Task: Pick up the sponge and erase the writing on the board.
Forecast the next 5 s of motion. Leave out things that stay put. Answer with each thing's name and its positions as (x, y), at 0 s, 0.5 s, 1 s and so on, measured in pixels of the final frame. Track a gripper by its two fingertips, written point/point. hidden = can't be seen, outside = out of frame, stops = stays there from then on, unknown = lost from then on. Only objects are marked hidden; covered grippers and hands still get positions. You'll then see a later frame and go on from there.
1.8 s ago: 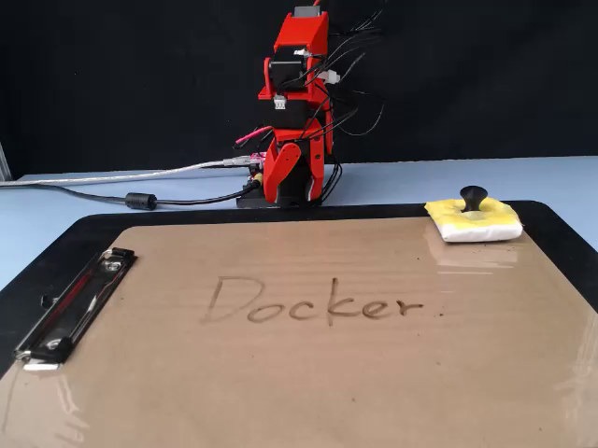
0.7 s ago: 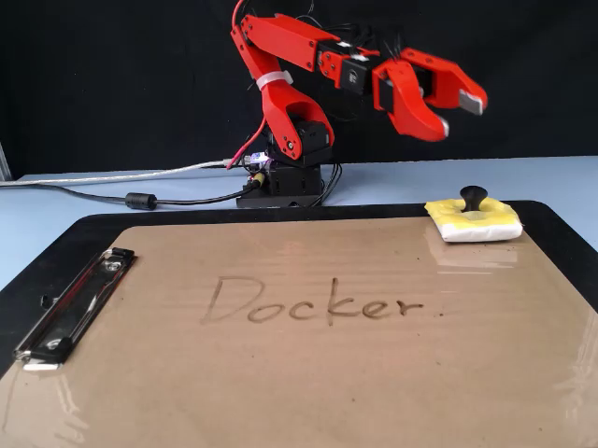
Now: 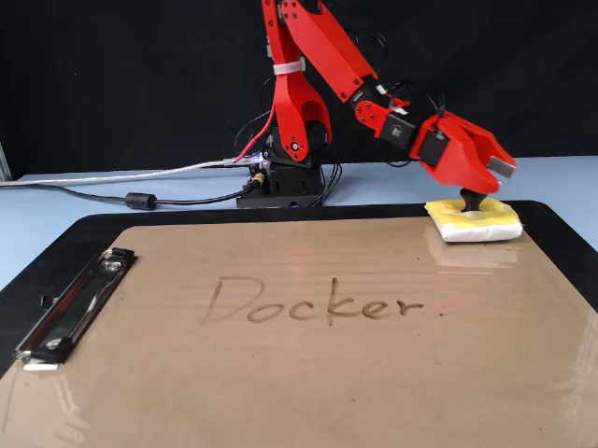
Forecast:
yellow and white sponge with black knob: (473, 218) (473, 218) (475, 217) (462, 220) (404, 239) (294, 285) (232, 286) (235, 263) (231, 296) (237, 298) (260, 311)
red robot gripper: (495, 188)/(512, 172) (476, 211)/(490, 198) (488, 217)/(501, 204) (475, 218)/(486, 207) (407, 237)/(422, 230) (278, 284)/(305, 285) (209, 275)/(232, 279) (211, 257)/(232, 259) (204, 291)/(228, 294) (212, 294)/(236, 297) (237, 311)/(264, 314)

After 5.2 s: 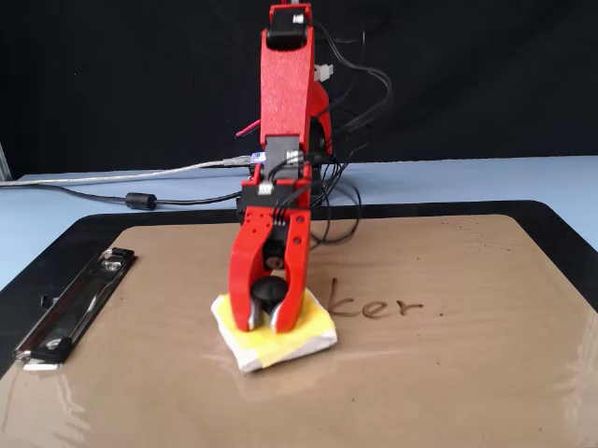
yellow and white sponge with black knob: (273, 325) (293, 290) (314, 255) (348, 295) (363, 300) (364, 269) (394, 273) (392, 262) (474, 222) stops
red robot gripper: (249, 328)/(278, 329) (276, 294)/(301, 295) (304, 261)/(324, 261) (341, 300)/(363, 299) (360, 304)/(381, 303) (365, 273)/(385, 271) (400, 276)/(421, 271) (398, 266)/(417, 261) (491, 226)/(504, 214) (490, 228)/(511, 207) (391, 213)/(421, 203)

